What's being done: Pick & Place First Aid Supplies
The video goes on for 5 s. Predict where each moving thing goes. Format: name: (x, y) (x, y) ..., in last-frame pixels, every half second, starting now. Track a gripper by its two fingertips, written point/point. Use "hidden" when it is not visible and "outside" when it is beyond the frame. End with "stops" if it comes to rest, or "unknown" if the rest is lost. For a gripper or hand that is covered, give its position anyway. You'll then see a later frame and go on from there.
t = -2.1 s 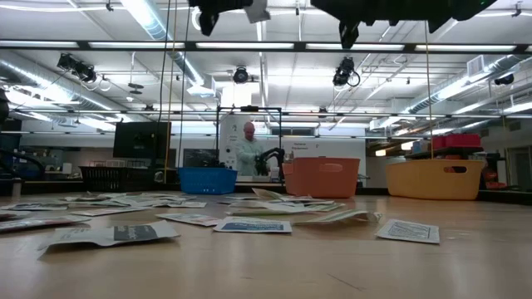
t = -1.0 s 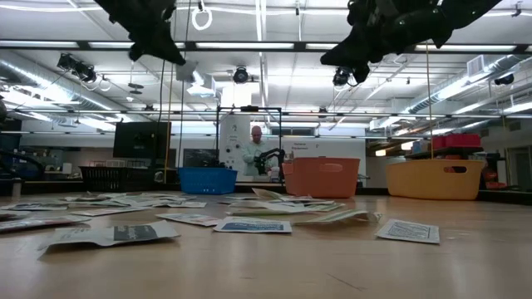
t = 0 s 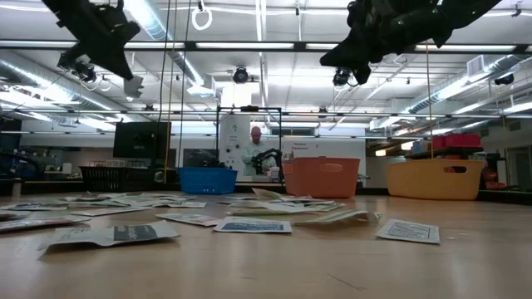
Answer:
white square first aid packet: (133, 86) (127, 109) (123, 129) (120, 147) (118, 154) (120, 154) hidden hidden hidden hidden hidden
robot's left gripper: (131, 80)/(131, 80) (125, 99)/(125, 99) (127, 126)/(127, 126) (123, 147)/(123, 147) (121, 148)/(121, 148) (122, 148)/(122, 148) (118, 144)/(123, 149) (125, 137)/(132, 142) (137, 121)/(143, 122) (125, 121)/(127, 123) (133, 118)/(139, 117)

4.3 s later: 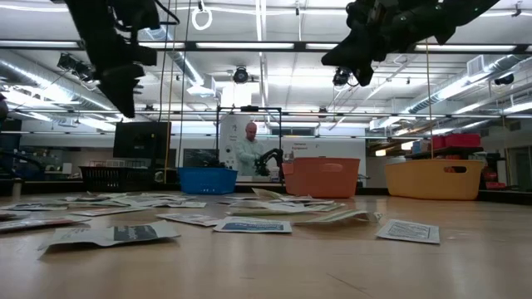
robot's left gripper: (127, 117)/(131, 119) (138, 116)/(140, 116) (144, 122)/(151, 119) (199, 80)/(204, 73) (197, 80)/(201, 73) stops
robot's right gripper: (323, 61)/(323, 61) (322, 58)/(322, 58) (321, 59)/(321, 59) (323, 58)/(322, 65) (320, 97)/(313, 100) (325, 156)/(312, 146) (320, 186)/(305, 174) (319, 193)/(304, 180) (313, 202)/(299, 188) (311, 201)/(296, 187) (310, 200)/(302, 193)

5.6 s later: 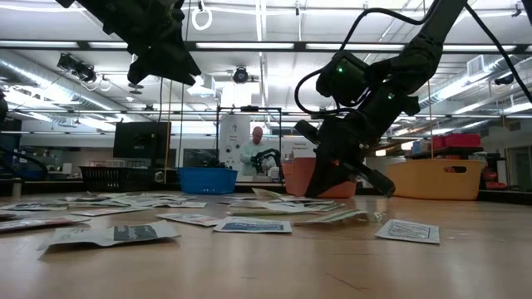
off-white first aid packet: (297, 199) (293, 192) (277, 149) (277, 102) (291, 111) (306, 119) (318, 126) hidden hidden hidden hidden
robot's left gripper: (195, 83)/(200, 75) (195, 83)/(200, 75) (199, 78)/(204, 70) (204, 69)/(208, 61) (199, 43)/(199, 42) (193, 35)/(193, 34) (193, 38)/(193, 37) stops
robot's right gripper: (307, 198)/(307, 198) (304, 194)/(304, 194) (287, 148)/(287, 148) (286, 91)/(286, 91) (305, 81)/(305, 81) (309, 86)/(309, 86) (319, 121)/(319, 121) (317, 138)/(320, 141) (297, 103)/(302, 117) (296, 99)/(296, 110) (300, 119)/(300, 127)

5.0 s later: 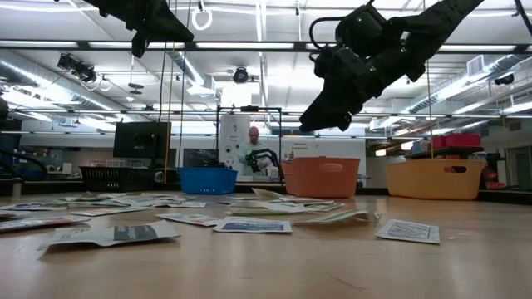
robot's left gripper: (193, 39)/(193, 38) (193, 38)/(194, 37) (207, 41)/(207, 40) (207, 43)/(208, 42) stops
robot's right gripper: (300, 120)/(300, 128) (296, 125)/(294, 134) (293, 133)/(293, 144) (304, 164)/(301, 172) (309, 192)/(302, 193) (312, 193)/(303, 195) (317, 198)/(305, 197) (319, 202)/(305, 198) (297, 173)/(284, 173) (312, 192)/(294, 190) (311, 201)/(293, 197)

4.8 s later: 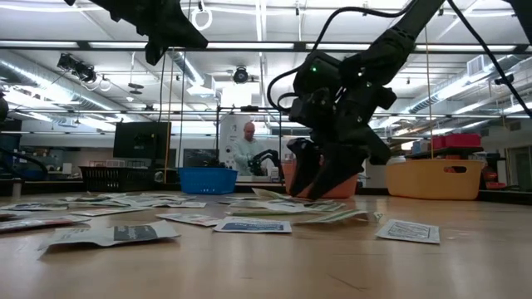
narrow wrapped adhesive bandage: (299, 203) (299, 201) (297, 199) (296, 197) (298, 193) (296, 174) (289, 126) (291, 86) (293, 74) (295, 63) (296, 62)
robot's left gripper: (207, 45)/(208, 44) (207, 45)/(208, 44) (207, 45)/(208, 44) (207, 45)/(208, 44) (207, 45)/(208, 44) (207, 45)/(208, 44) (208, 44)/(208, 43) (218, 22)/(219, 21) (220, 22)/(221, 20) (233, 46)/(238, 27) (252, 63)/(258, 43)
robot's right gripper: (310, 198)/(293, 194) (310, 206)/(292, 203) (307, 207)/(295, 205) (304, 207)/(296, 205) (301, 199)/(294, 197) (297, 179)/(290, 179) (286, 124)/(283, 126) (288, 84)/(289, 86) (286, 54)/(288, 58) (291, 65)/(294, 66) (293, 67)/(295, 64)

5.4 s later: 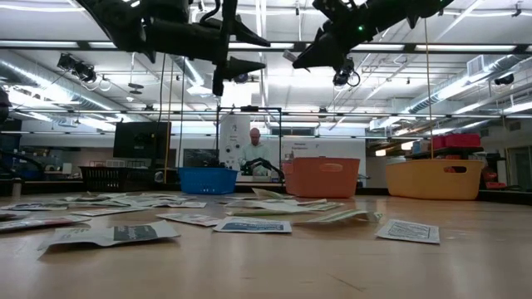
robot's left gripper: (266, 64)/(271, 44) (273, 54)/(277, 36) (277, 57)/(287, 34) (278, 72)/(291, 50) (285, 69)/(298, 46) (287, 66)/(295, 51) (289, 63)/(294, 54) (290, 60)/(292, 56) (291, 58)/(292, 57) (291, 58)/(291, 58) (288, 62)/(288, 62)

